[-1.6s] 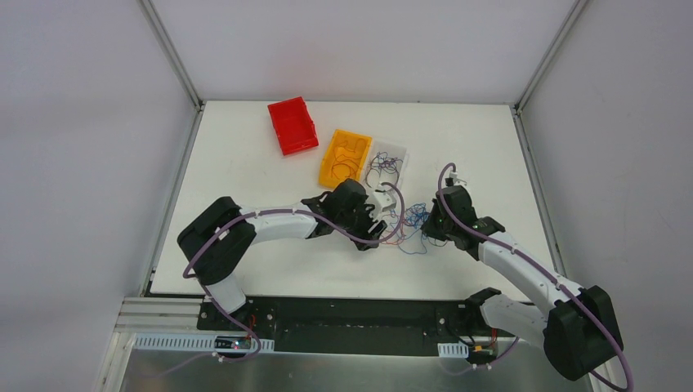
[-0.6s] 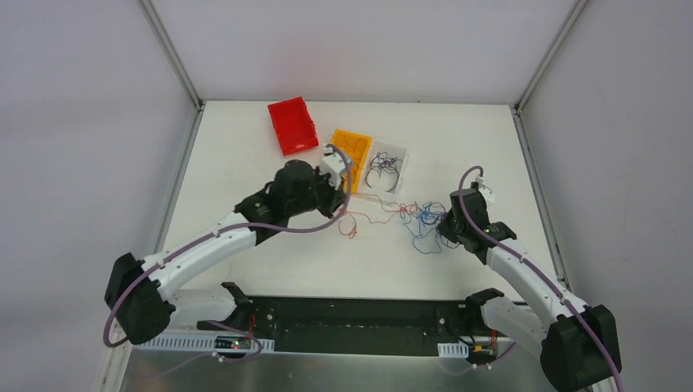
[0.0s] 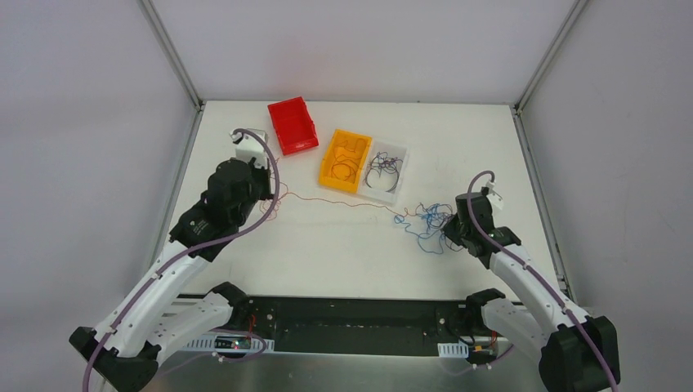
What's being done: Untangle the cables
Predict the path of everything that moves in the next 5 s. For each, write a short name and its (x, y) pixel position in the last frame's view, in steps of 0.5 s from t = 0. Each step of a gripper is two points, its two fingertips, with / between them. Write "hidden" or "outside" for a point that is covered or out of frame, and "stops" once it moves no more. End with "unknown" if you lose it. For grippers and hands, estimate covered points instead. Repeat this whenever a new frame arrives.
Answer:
orange cable: (311, 198) (301, 203) (296, 205) (303, 201) (303, 199) (293, 186) (261, 166) (272, 191) (283, 209) (292, 210) (297, 211)
orange cable: (426, 214) (409, 219) (393, 224) (381, 229) (376, 230) (372, 234) (398, 223) (396, 230) stops
blue cable: (428, 225) (416, 229) (406, 233) stops
dark purple cable: (444, 230) (429, 229) (418, 229) stops
robot's left gripper: (268, 169)/(268, 169) (214, 161)/(215, 161) (265, 162)/(265, 162) (285, 163)/(285, 163) (286, 166)/(287, 166) (255, 157)/(255, 157) (252, 158)/(252, 158) (263, 171)/(264, 171) (278, 192)/(279, 192) (266, 206)/(298, 204) (271, 220)/(300, 213)
robot's right gripper: (446, 228)/(446, 228) (464, 230)/(464, 230) (408, 222)/(427, 228) (335, 221)/(351, 208) (299, 213)/(308, 201) (344, 218)/(344, 218) (411, 222)/(411, 222) (415, 228)/(428, 231) (412, 226)/(436, 232) stops

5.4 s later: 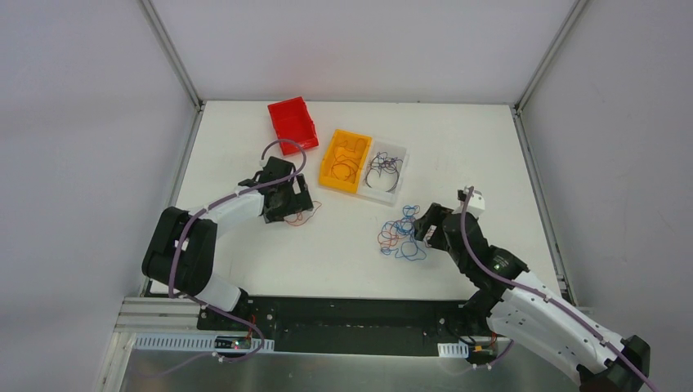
orange cable: (300, 211) (305, 208) (311, 205) (317, 203) (319, 203) (319, 203) (322, 193) (329, 164) (324, 138) (295, 132) (347, 136)
robot's left gripper: (284, 217)/(312, 208) (292, 212)/(317, 199) (299, 209)/(321, 194) (302, 208)/(326, 195) (309, 199)/(337, 194) (315, 199)/(323, 200) (321, 202)/(322, 202) (348, 158)/(349, 158) (325, 129)/(325, 129) (300, 120)/(300, 120) (351, 131)/(351, 131)

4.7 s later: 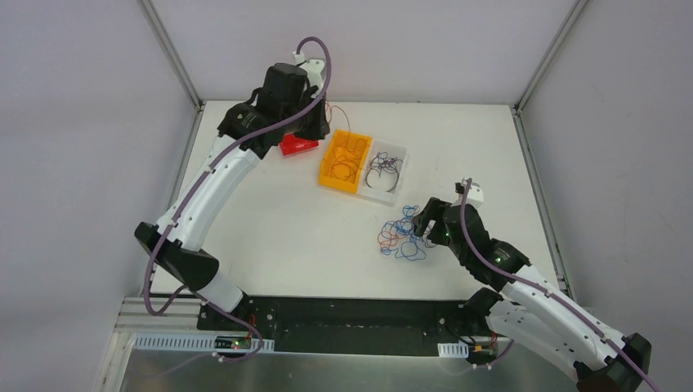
orange cable: (340, 130) (353, 141) (342, 165) (340, 169) (343, 167) stops
orange cable: (395, 235) (395, 235) (395, 235) (395, 235) (395, 235) (400, 235) (403, 235) (403, 235) (401, 236) (387, 235) (359, 224)
blue cable: (404, 233) (404, 233) (404, 233) (404, 233) (404, 233) (404, 233) (404, 233) (405, 233) (407, 233) (409, 233) (422, 230)
dark purple cable: (415, 233) (418, 233) (418, 233) (418, 233) (418, 233) (420, 233) (421, 233) (421, 233) (423, 232) (426, 228) (436, 221)
robot's left gripper: (329, 128)/(330, 129) (361, 140)/(361, 140) (350, 162)/(351, 163) (339, 172)/(340, 173) (336, 149)/(355, 151) (322, 201)/(344, 207) (355, 221)/(372, 229) (376, 237)/(392, 247) (393, 239)/(396, 240) (365, 234)/(366, 234) (313, 218)/(313, 218)
robot's right gripper: (415, 218)/(438, 223) (417, 215)/(441, 220) (418, 213)/(442, 218) (418, 214)/(442, 219) (424, 223)/(443, 229) (441, 224)/(454, 238) (440, 224)/(447, 234) (436, 228)/(437, 230) (436, 222)/(436, 222) (450, 211)/(450, 211) (459, 203)/(459, 203)

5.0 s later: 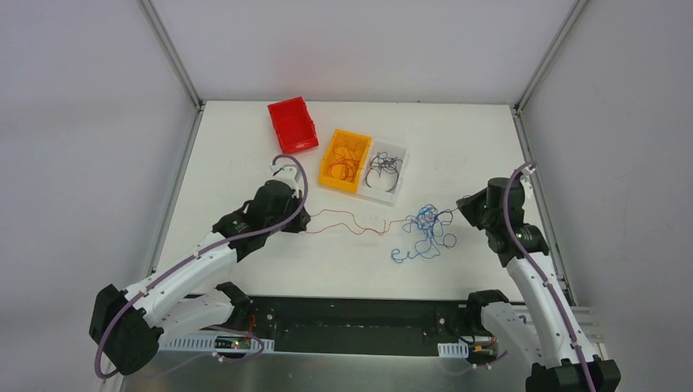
orange cable: (357, 223) (327, 217) (356, 234) (369, 241) (367, 240) (369, 240) (370, 242) (373, 247) (349, 244) (346, 236) (349, 232)
blue cable: (423, 230) (417, 226) (403, 225) (390, 216) (386, 220) (383, 226) (386, 222) (374, 225) (355, 217) (355, 204) (360, 197)
dark purple cable: (436, 221) (436, 214) (418, 212) (400, 204) (392, 211) (390, 214) (396, 208) (400, 197) (366, 215) (361, 212) (364, 207)
robot's left gripper: (309, 216)/(309, 217) (265, 208)/(266, 208) (261, 210)/(288, 209) (304, 198)/(327, 206) (332, 183)/(350, 197) (363, 185)/(377, 201) (374, 212)/(380, 219) (361, 223)/(362, 223) (339, 212)/(340, 212) (349, 193)/(349, 193) (350, 185)/(350, 185)
robot's right gripper: (460, 202)/(460, 202) (463, 200)/(463, 200) (436, 194)/(436, 194) (397, 182)/(397, 182) (389, 182)/(389, 182) (379, 187)/(379, 187) (386, 180)/(386, 180) (422, 171)/(422, 171) (429, 188)/(436, 190) (380, 227)/(396, 223) (370, 250)/(385, 244)

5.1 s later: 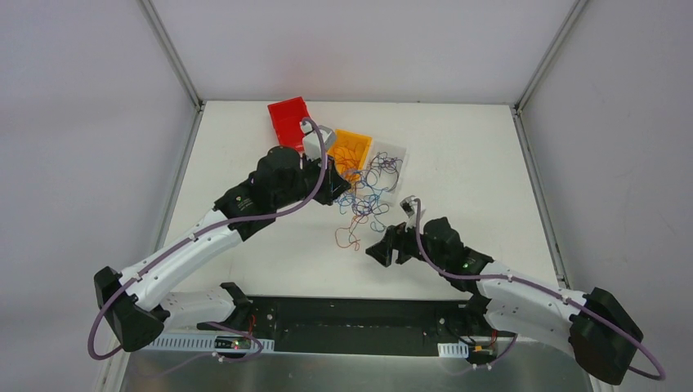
orange cable: (350, 232) (358, 222) (360, 214) (372, 206) (390, 199) (390, 209) (390, 189) (383, 171) (381, 157) (428, 104) (407, 107)
blue cable: (362, 196) (360, 192) (340, 182) (320, 184) (298, 195) (297, 211) (323, 218) (322, 221) (324, 220) (342, 225) (339, 228)
dark purple cable: (364, 207) (366, 200) (354, 195) (342, 195) (330, 198) (323, 212) (337, 213) (335, 215) (335, 211) (337, 235) (333, 239)
robot's left gripper: (351, 183)/(351, 184) (352, 180)/(353, 180) (344, 176)/(345, 177) (278, 175)/(279, 175) (255, 189)/(256, 189) (225, 196)/(253, 187) (275, 188)/(306, 191) (348, 172)/(366, 196) (369, 170)/(382, 184) (336, 231)/(345, 235) (318, 212)/(333, 218)
robot's right gripper: (366, 250)/(381, 242) (354, 252)/(371, 240) (364, 229)/(364, 229) (427, 215)/(427, 215) (452, 201)/(452, 201) (453, 201)/(453, 201) (418, 157)/(418, 157) (397, 134)/(397, 134) (397, 118)/(397, 118) (461, 50)/(461, 50) (453, 66)/(453, 66)

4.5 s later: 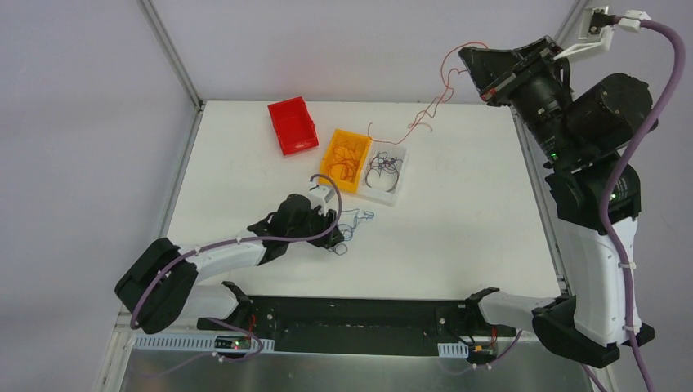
orange cable: (432, 100) (405, 107) (377, 115) (357, 127) (350, 148) (346, 162) stops
blue cable: (343, 225) (338, 228) (333, 230) (330, 232) (330, 232) (330, 232) (330, 232) (331, 232) (333, 232) stops
robot's left gripper: (335, 232)/(344, 236) (317, 210)/(333, 216) (289, 205)/(308, 207) (282, 206)/(302, 207) (282, 206)/(301, 207) (282, 208)/(302, 209) (286, 211)/(311, 213) (295, 222)/(321, 224) (305, 229)/(329, 230) (312, 231)/(331, 231) (311, 231)/(328, 231)
robot's right gripper: (464, 49)/(464, 49) (450, 67)/(450, 67) (389, 72)/(389, 72) (358, 98)/(358, 98) (352, 128)/(352, 128) (346, 167)/(346, 167) (346, 164)/(353, 164) (347, 157)/(374, 157) (368, 201)/(393, 202) (361, 220)/(382, 228) (350, 231)/(363, 237)

